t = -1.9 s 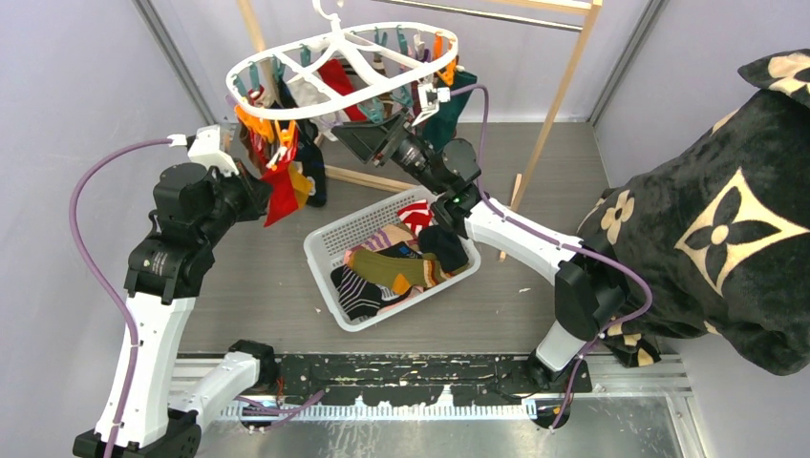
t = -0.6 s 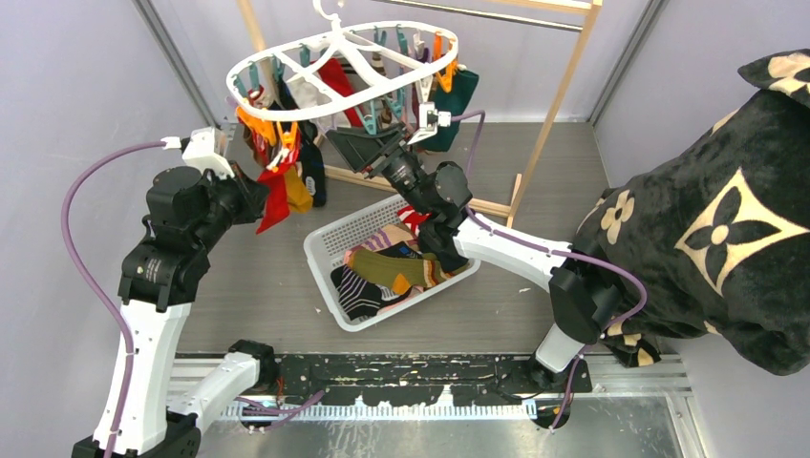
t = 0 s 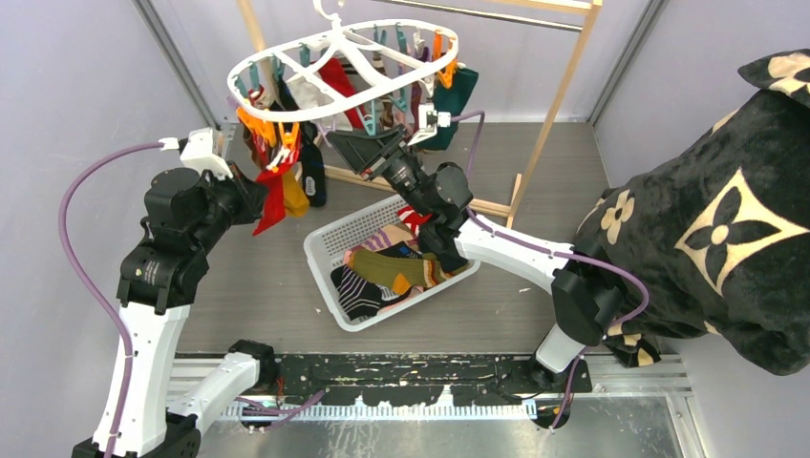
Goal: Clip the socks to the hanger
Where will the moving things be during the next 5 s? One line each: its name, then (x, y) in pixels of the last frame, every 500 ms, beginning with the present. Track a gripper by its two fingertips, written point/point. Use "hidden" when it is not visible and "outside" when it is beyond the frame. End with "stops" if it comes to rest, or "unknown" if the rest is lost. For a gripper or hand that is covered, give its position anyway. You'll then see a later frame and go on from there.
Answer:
red sock: (272, 192) (286, 183) (293, 176) (295, 170) (290, 170) (288, 166) (287, 183) stops
robot's left gripper: (263, 187)/(265, 187) (250, 198)/(283, 194) (261, 202)/(288, 206) (284, 132)/(304, 130) (283, 117)/(301, 112) (287, 123)/(302, 119) (288, 120)/(298, 117) (284, 127)/(294, 124) stops
robot's right gripper: (328, 133)/(331, 132) (313, 140)/(319, 137) (296, 140)/(303, 136) (295, 135)/(302, 132) (294, 135)/(302, 131) (293, 137)/(300, 133) (280, 149)/(301, 138) (334, 183)/(363, 169) (381, 219)/(408, 209) (321, 169)/(348, 158) (293, 150)/(316, 134)

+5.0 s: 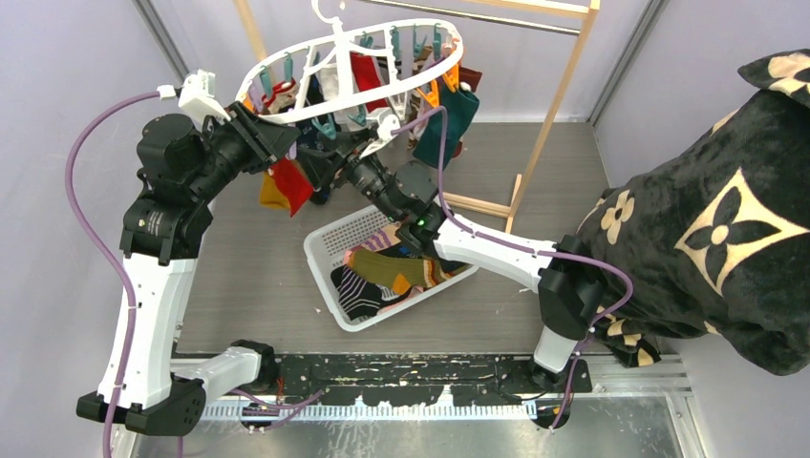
robot's left gripper: (286, 133)/(295, 129) (286, 133)/(295, 129) (283, 130)/(292, 127) (279, 135)/(295, 129) (274, 139)/(294, 130) (280, 129)/(296, 121) (280, 123)/(295, 117) stops
robot's right gripper: (292, 150)/(316, 134) (289, 165)/(310, 147) (280, 148)/(297, 134) (288, 137)/(293, 135) (289, 136)/(294, 134) (289, 137)/(294, 135) (289, 137)/(294, 135) (288, 138)/(297, 134) (301, 158)/(325, 146) (382, 196)/(410, 189) (380, 268)/(402, 257)

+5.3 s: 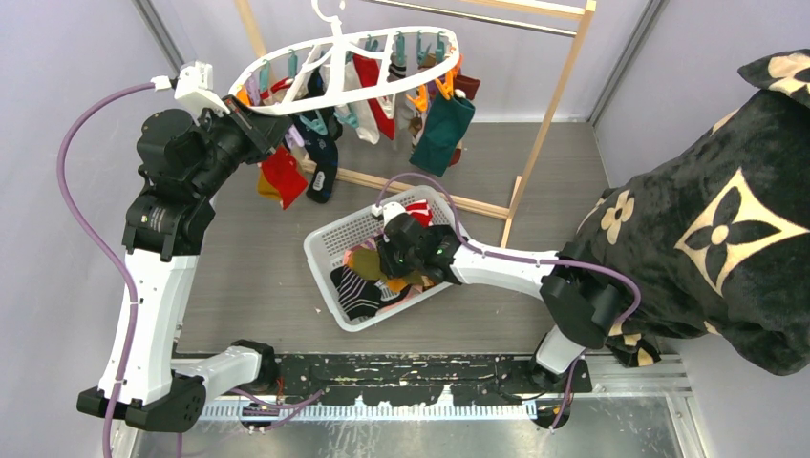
olive striped sock with orange heel and toe: (391, 269) (394, 261) (395, 260) (395, 261) (395, 261) (395, 261) (394, 259) (395, 253) (397, 240) (431, 229) (406, 248)
robot's right gripper: (383, 267)/(390, 264) (397, 244)/(404, 241) (400, 241)/(430, 228) (411, 258)/(438, 258) (410, 260)/(418, 261) (388, 230)/(396, 228) (404, 243)/(429, 243) (414, 265)/(420, 265) (429, 218)/(430, 218) (460, 202)/(460, 202) (370, 291)/(383, 275)

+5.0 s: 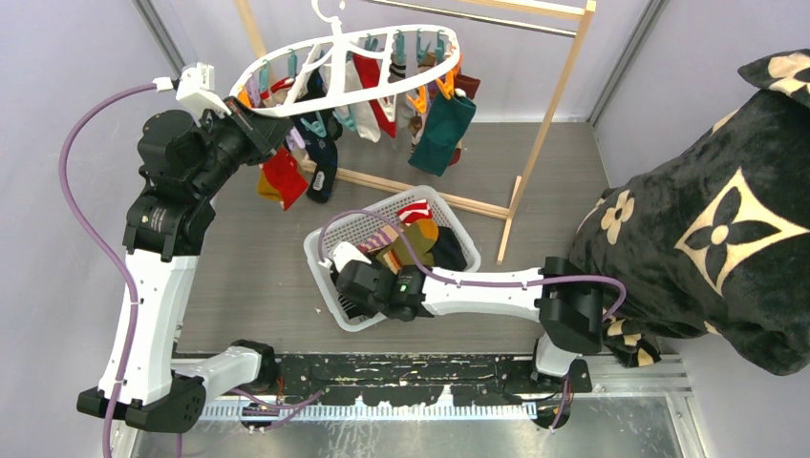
olive striped sock with orange heel and toe: (405, 249) (400, 259) (400, 258) (400, 257) (401, 256) (401, 256) (401, 256) (407, 233) (368, 223) (333, 215) (325, 210)
robot's right gripper: (368, 293)/(382, 277) (389, 254)/(415, 250) (400, 266)/(423, 269) (403, 263)/(422, 268) (404, 254)/(411, 257) (403, 255)/(411, 257) (407, 258)/(411, 259) (389, 221)/(389, 221) (344, 197)/(344, 197) (324, 179)/(325, 178) (310, 174)/(310, 173)

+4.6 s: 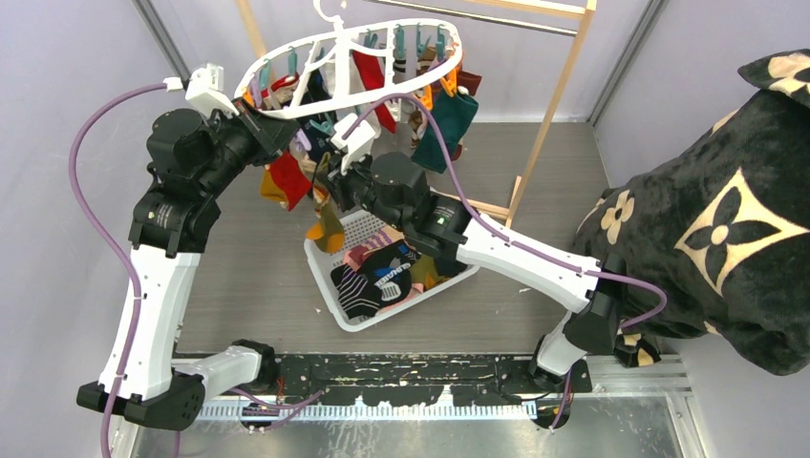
olive striped sock with orange heel and toe: (325, 213) (325, 209) (351, 207) (399, 207) (440, 212) (357, 223) (334, 208) (328, 203) (327, 199) stops
robot's right gripper: (319, 173)/(320, 173) (310, 179)/(311, 178) (330, 170)/(331, 169) (403, 167)/(403, 167) (435, 170)/(435, 170) (346, 187)/(346, 186) (322, 180)/(322, 179) (320, 172)/(320, 172) (317, 163)/(317, 162) (313, 158)/(313, 157) (306, 156)/(306, 156)

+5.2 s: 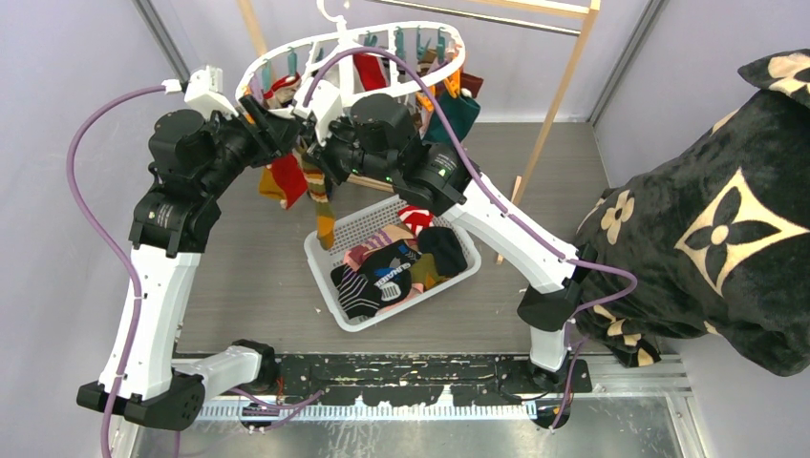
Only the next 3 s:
olive striped sock with orange heel and toe: (320, 200) (324, 191) (340, 182) (354, 183) stops
red sock: (289, 173) (291, 177) (312, 176) (318, 178) stops
black blanket with beige flower pattern: (715, 228) (715, 228) (715, 228) (715, 227) (712, 223) (708, 209) (710, 210)
robot's left gripper: (279, 129)/(299, 122) (253, 152)/(293, 142) (230, 205)/(267, 195) (254, 252)/(286, 246) (251, 238)/(283, 232) (261, 228)/(293, 224) (271, 221)/(304, 221)
robot's right gripper: (305, 155)/(305, 155) (292, 171)/(322, 139) (395, 223)/(433, 203) (519, 229)/(557, 245) (563, 229)/(592, 254) (549, 221)/(580, 241) (531, 215)/(564, 228)

